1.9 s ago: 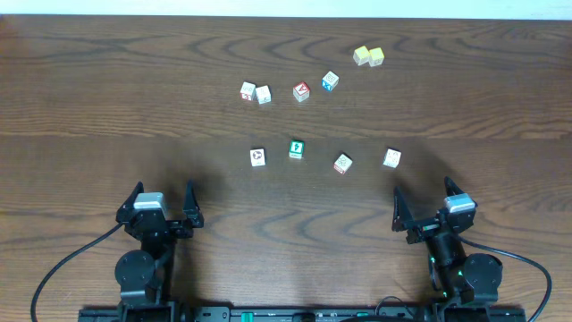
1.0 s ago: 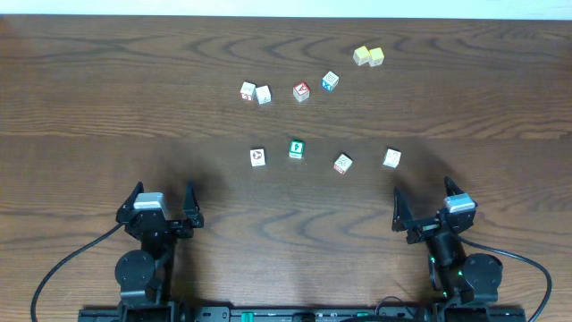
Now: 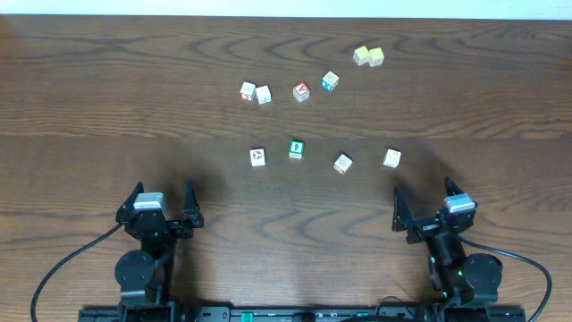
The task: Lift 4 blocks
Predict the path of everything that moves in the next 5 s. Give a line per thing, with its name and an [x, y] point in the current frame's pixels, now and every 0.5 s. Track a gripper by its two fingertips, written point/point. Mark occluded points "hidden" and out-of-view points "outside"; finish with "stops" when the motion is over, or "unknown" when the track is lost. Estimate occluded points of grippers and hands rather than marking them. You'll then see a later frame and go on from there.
robot's left gripper: [144, 185]/[189, 182] [144, 185]/[189, 182] [144, 185]/[190, 182] [175, 183]/[213, 187] [180, 184]/[217, 190] [180, 187]/[220, 189] [183, 165]/[224, 160] [188, 148]/[231, 142] [186, 127]/[232, 119] [220, 142]/[258, 137] [239, 159]/[271, 156]
robot's right gripper: [396, 188]/[443, 179] [396, 188]/[443, 179] [395, 189]/[441, 179] [391, 193]/[428, 172] [403, 195]/[449, 170] [405, 154]/[455, 137] [383, 155]/[422, 137] [379, 155]/[415, 136] [371, 144]/[404, 133] [360, 145]/[391, 141] [356, 147]/[387, 141]

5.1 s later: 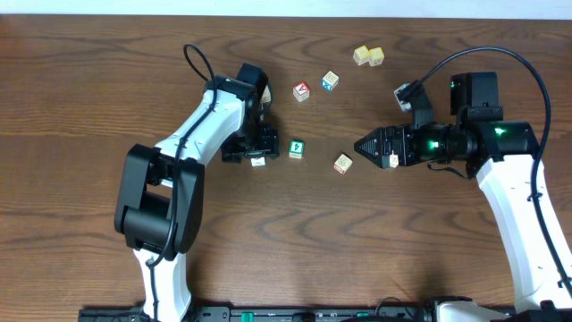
white block with ball picture: [257, 157] [257, 157] hidden hidden [255, 157] [258, 168] [276, 182] [279, 186] stops
robot's left gripper: [242, 160]/[273, 157] [245, 156]/[267, 154] [251, 164]/[270, 164] [249, 156]/[263, 156] [249, 154]/[261, 154] [255, 166]/[266, 166] [272, 182]/[283, 183] [281, 185]/[296, 186] [251, 169]/[282, 167] [196, 155]/[232, 143] [175, 175]/[212, 158]
robot's right gripper: [356, 147]/[387, 141] [356, 147]/[387, 141] [356, 147]/[387, 142] [356, 147]/[387, 142] [356, 147]/[387, 142] [356, 148]/[387, 142] [356, 148]/[387, 142] [357, 149]/[387, 144] [356, 149]/[387, 144] [329, 146]/[372, 141] [271, 130]/[310, 125]

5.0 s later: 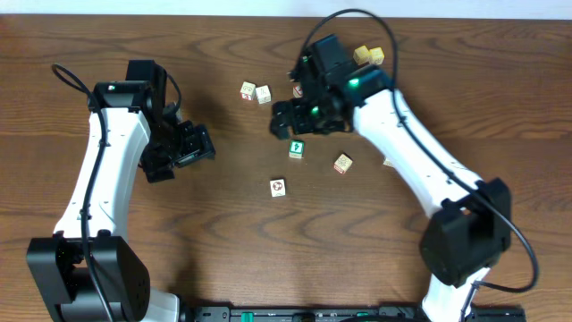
block with green number face: [296, 149] [296, 149] [296, 149] hidden hidden hidden [365, 177] [346, 179] [332, 180] stops
white block with red side: [343, 163] [343, 163] [343, 163] [343, 163] [343, 163] [354, 170] [372, 183] [379, 188] stops
robot's right gripper: [271, 130]/[310, 125] [277, 132]/[319, 135] [280, 141]/[313, 145] [288, 144]/[309, 147] [295, 151]/[309, 153] [323, 158]/[333, 159] [357, 179]/[369, 178] [336, 178]/[349, 176] [322, 181]/[335, 180] [328, 176]/[340, 177] [323, 176]/[338, 176]

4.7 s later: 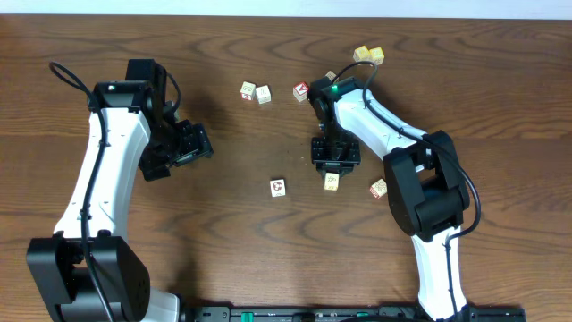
white block with red side: [379, 188] [379, 188] [379, 188] [379, 188] [379, 188] [379, 188] [376, 190] [373, 190] [368, 189] [355, 182] [351, 184]
robot's right gripper: [324, 176]/[338, 176] [327, 176]/[342, 176] [333, 144]/[375, 142] [352, 172]/[395, 162] [356, 180]/[398, 168] [355, 195]/[389, 180] [363, 195]/[381, 186] [366, 194]/[378, 188] [364, 185]/[373, 183] [351, 179]/[363, 179] [345, 180]/[356, 182]

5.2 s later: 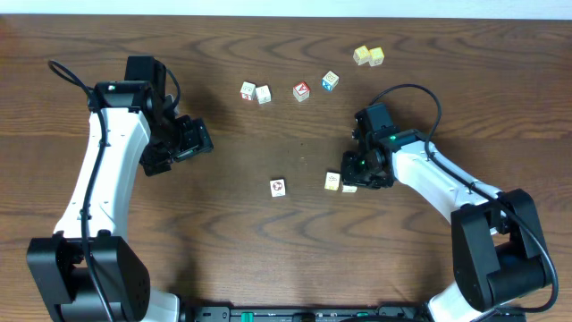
robot's right gripper: [343, 178]/[355, 180] [342, 177]/[354, 179] [343, 170]/[358, 173] [378, 154]/[402, 157] [385, 149]/[407, 154] [384, 155]/[405, 161] [385, 155]/[403, 161] [387, 154]/[404, 160] [388, 155]/[400, 159] [390, 155]/[401, 158] [384, 162]/[394, 164]

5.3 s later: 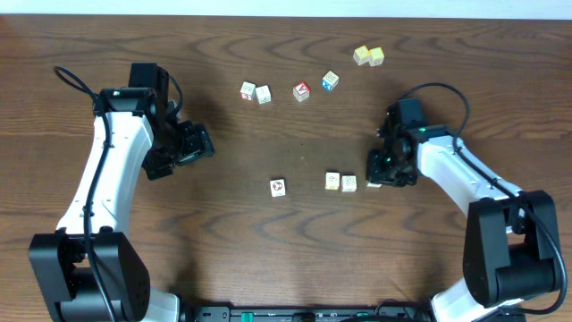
white block with faint drawing: [374, 178] [361, 184] stops
robot's right gripper: [370, 177]/[380, 179] [354, 184]/[368, 185] [360, 176]/[379, 178] [395, 163]/[430, 168] [389, 162]/[429, 177] [409, 170]/[449, 192] [411, 160]/[447, 185] [404, 159]/[439, 185] [390, 162]/[427, 185] [400, 169]/[434, 196] [429, 173]/[462, 203]

